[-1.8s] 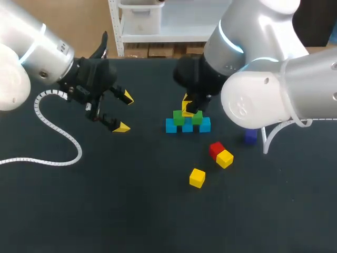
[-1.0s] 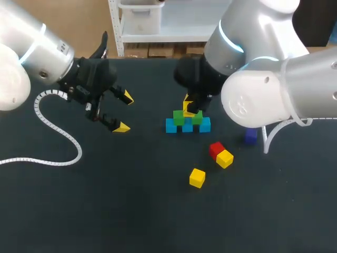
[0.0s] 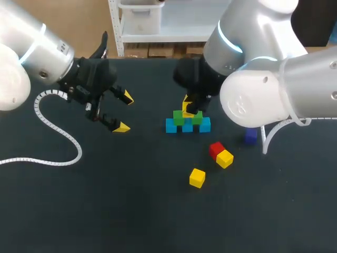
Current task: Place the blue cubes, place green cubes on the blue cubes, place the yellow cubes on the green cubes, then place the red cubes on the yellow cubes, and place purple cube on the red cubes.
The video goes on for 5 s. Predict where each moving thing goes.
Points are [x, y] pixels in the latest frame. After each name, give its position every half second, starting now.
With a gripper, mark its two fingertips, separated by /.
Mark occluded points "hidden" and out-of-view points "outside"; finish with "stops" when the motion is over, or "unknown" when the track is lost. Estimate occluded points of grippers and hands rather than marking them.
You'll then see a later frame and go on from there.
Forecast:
robot's right gripper: [187, 113]/[187, 104] [187, 113]/[187, 104] [187, 117]/[188, 100] [190, 118]/[192, 92] [209, 118]/[211, 103] [202, 112]/[202, 112] [200, 111]/[200, 111] [198, 110]/[198, 109] [198, 109]/[198, 109] [198, 108]/[198, 108] [201, 108]/[201, 108]

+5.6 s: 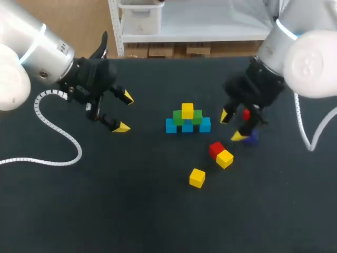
yellow cube: [225, 159] [225, 159] [225, 159] [225, 159] [225, 159] [225, 159] [226, 157] [229, 152] [227, 139] [216, 120] [207, 109]
red cube: [217, 151] [217, 151] [216, 152] [211, 156] stops
robot's right gripper: [232, 137]/[224, 123] [248, 165]/[231, 141] [241, 167]/[224, 146] [232, 171]/[214, 151] [235, 167]/[218, 149] [237, 165]/[222, 149] [233, 163]/[222, 152] [232, 159]/[225, 151] [235, 137]/[233, 128] [220, 122]/[220, 113] [211, 111]/[211, 102]

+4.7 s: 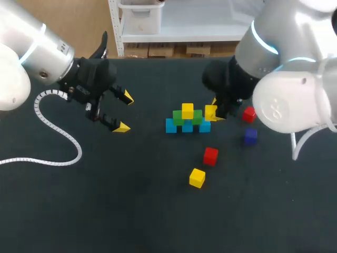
yellow cube: [211, 113] [204, 107] [201, 109] stops
robot's right gripper: [216, 117]/[216, 108] [209, 111]/[209, 102] [205, 113]/[205, 105] [204, 114]/[204, 105] [204, 114]/[204, 106] [204, 114]/[204, 106] [203, 114]/[203, 105] [203, 113]/[203, 105] [203, 119]/[204, 99] [212, 118]/[213, 94] [249, 123]/[248, 100]

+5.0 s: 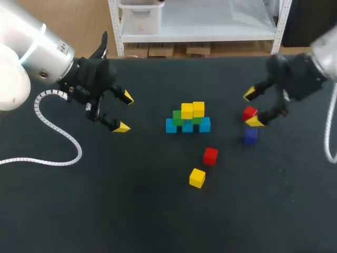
yellow cube: [197, 178] [197, 178] [197, 178] [197, 178] [197, 178] [197, 178] [197, 178] [197, 178] [197, 178] [196, 176] [174, 155]
robot's left gripper: [131, 103]/[127, 128] [131, 103]/[127, 128] [131, 103]/[127, 128] [131, 103]/[127, 128] [149, 124]/[137, 152] [175, 139]/[158, 166] [196, 153]/[180, 179] [200, 158]/[187, 184] [201, 163]/[189, 190] [198, 170]/[194, 180] [173, 156]/[172, 165]
robot's right gripper: [249, 123]/[248, 100] [273, 135]/[270, 110] [285, 135]/[277, 109] [288, 134]/[281, 108] stops

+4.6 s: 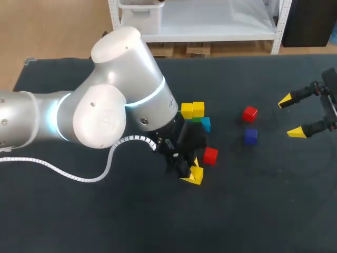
yellow cube: [196, 175] [168, 150] [147, 126] [152, 107] [163, 104] [170, 105] [173, 108] [175, 109] stops
robot's left gripper: [195, 170]/[192, 179] [166, 150]/[165, 159] [144, 118]/[142, 127] [151, 102]/[150, 110] [162, 99]/[162, 107] [168, 101]/[168, 109] [171, 104]/[171, 112] [173, 106]/[173, 113] stops

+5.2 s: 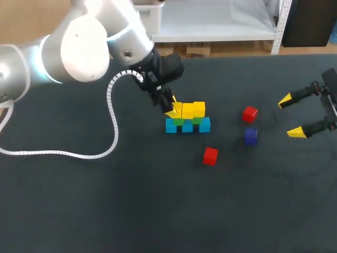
robot's left gripper: [174, 106]/[174, 114] [174, 100]/[174, 120] [153, 105]/[153, 123] [154, 113]/[154, 115] [162, 112]/[162, 112] [164, 112]/[164, 112] [167, 113]/[167, 113] [164, 113]/[164, 114] [138, 95]/[138, 112] [105, 88]/[101, 113] [102, 86]/[95, 111]

